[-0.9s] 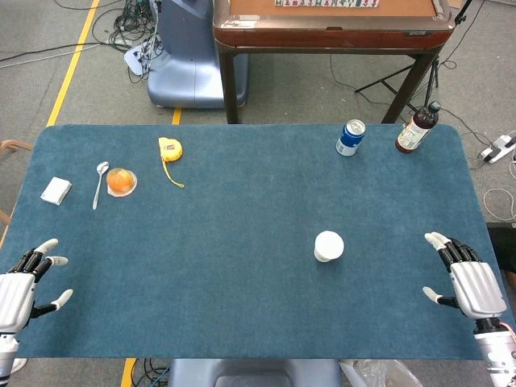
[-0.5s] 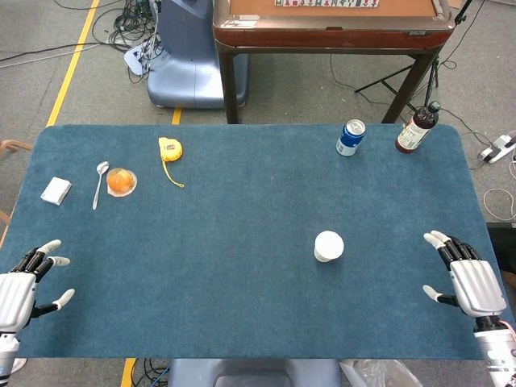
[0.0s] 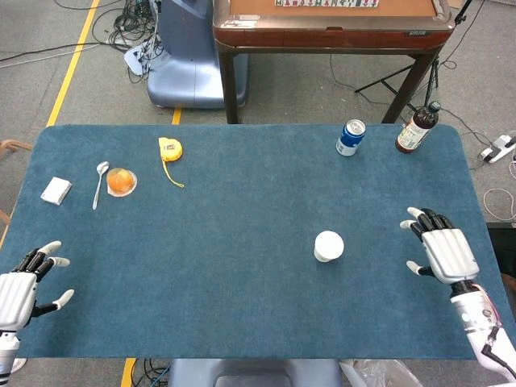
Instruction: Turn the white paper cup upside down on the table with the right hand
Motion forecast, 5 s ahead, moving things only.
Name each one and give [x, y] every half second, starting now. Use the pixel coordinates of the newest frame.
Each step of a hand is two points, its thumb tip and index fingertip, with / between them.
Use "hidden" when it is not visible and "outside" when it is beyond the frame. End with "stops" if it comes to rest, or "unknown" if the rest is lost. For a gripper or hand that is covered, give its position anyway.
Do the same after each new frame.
white paper cup: [328, 246] [328, 246] [328, 246] [328, 246] [334, 246] [345, 250] [351, 252] stops
right robot hand: [408, 263]/[401, 225] [362, 248]/[350, 213] [352, 255]/[337, 226] [345, 257]/[331, 235] [355, 260]/[344, 242] [377, 265]/[367, 247] [390, 272]/[380, 247] [377, 272]/[368, 240] [360, 266]/[353, 236] [348, 263]/[344, 236] [342, 263]/[338, 237]

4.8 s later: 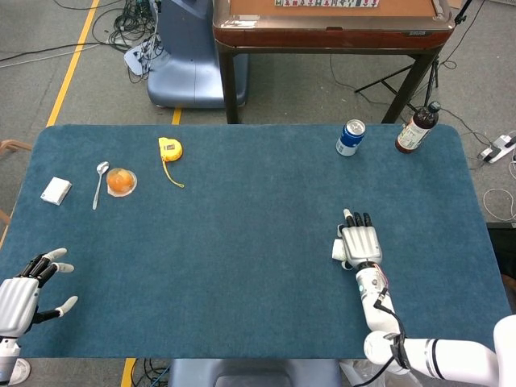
right robot hand: [343, 263]/[339, 236] [339, 262]/[336, 238] [335, 260]/[333, 236] [334, 257]/[334, 232] [338, 256]/[341, 230] [338, 255]/[343, 231] [339, 256]/[345, 233] [343, 258]/[348, 233] [347, 256]/[354, 226] [364, 254]/[372, 218] [401, 259]/[407, 221]

